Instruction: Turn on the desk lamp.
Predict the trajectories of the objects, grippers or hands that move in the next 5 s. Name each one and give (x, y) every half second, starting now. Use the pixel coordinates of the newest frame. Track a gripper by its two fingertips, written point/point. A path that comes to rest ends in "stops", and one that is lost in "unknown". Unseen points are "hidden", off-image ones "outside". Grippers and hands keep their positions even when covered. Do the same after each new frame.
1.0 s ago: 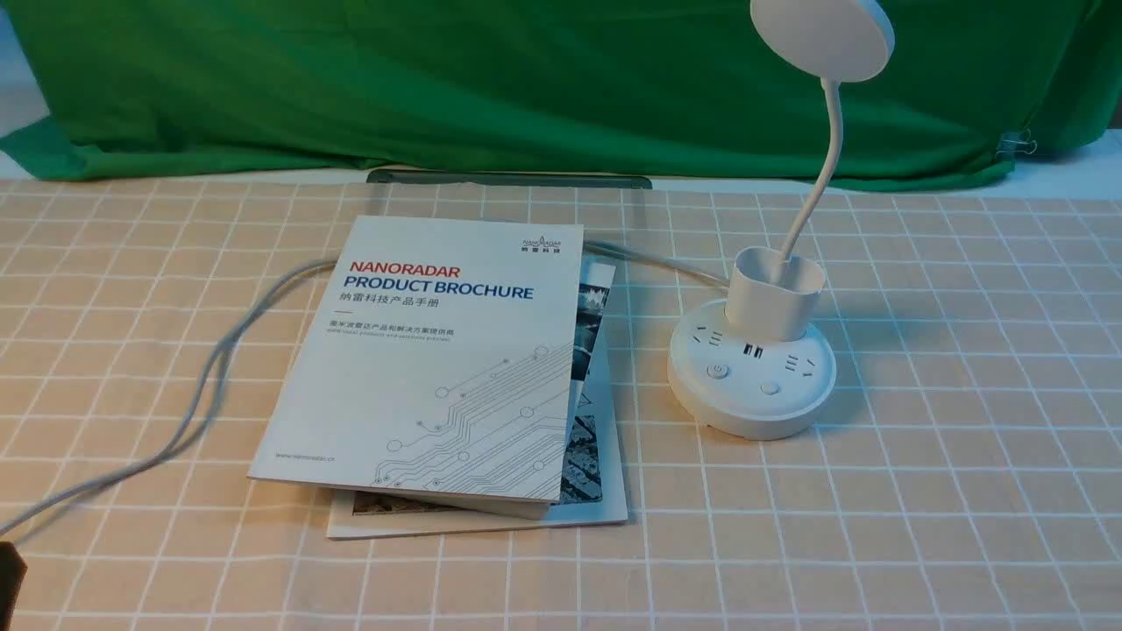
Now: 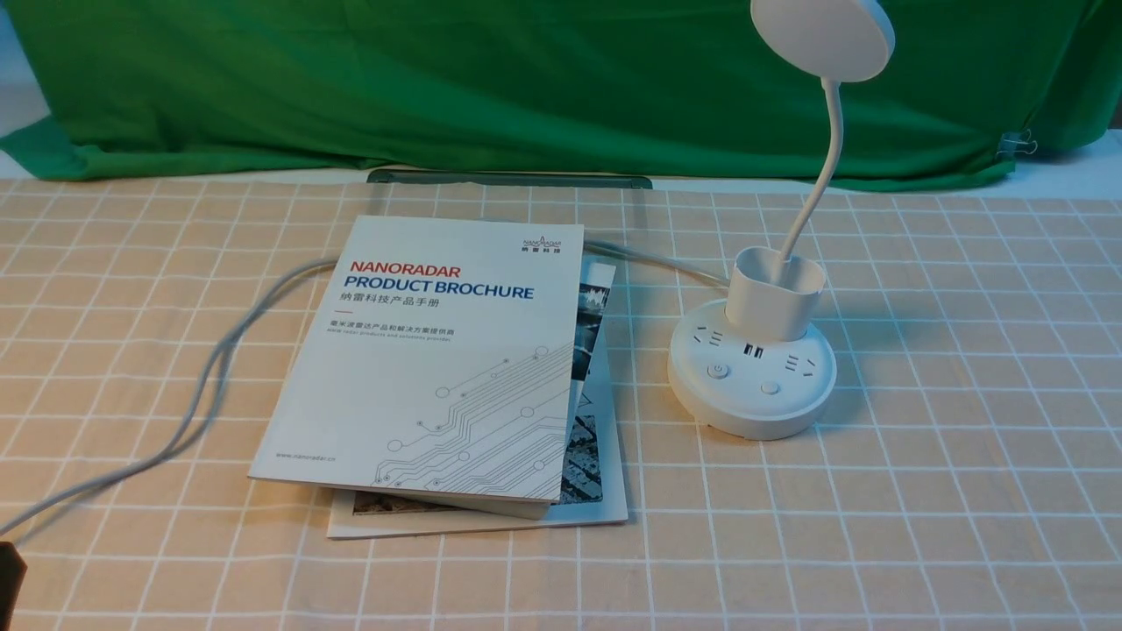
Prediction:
robot's right gripper: outside outside outside outside outside outside (999, 315)/(1004, 313) (803, 360)/(806, 357) (774, 374)/(777, 371) (773, 383)/(776, 381) (770, 386)/(773, 384)

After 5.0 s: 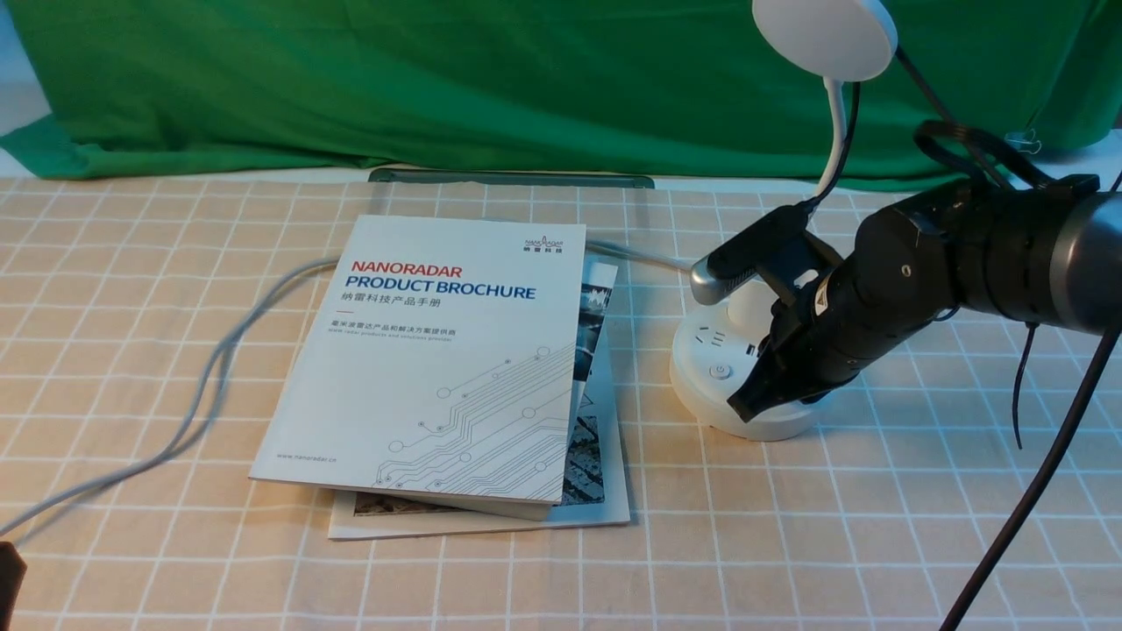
robot's right gripper: (770, 386)/(773, 384) (773, 365)/(776, 363) (771, 379)/(774, 377) (774, 384)/(777, 382) (921, 276)/(926, 273) outside outside outside outside stops

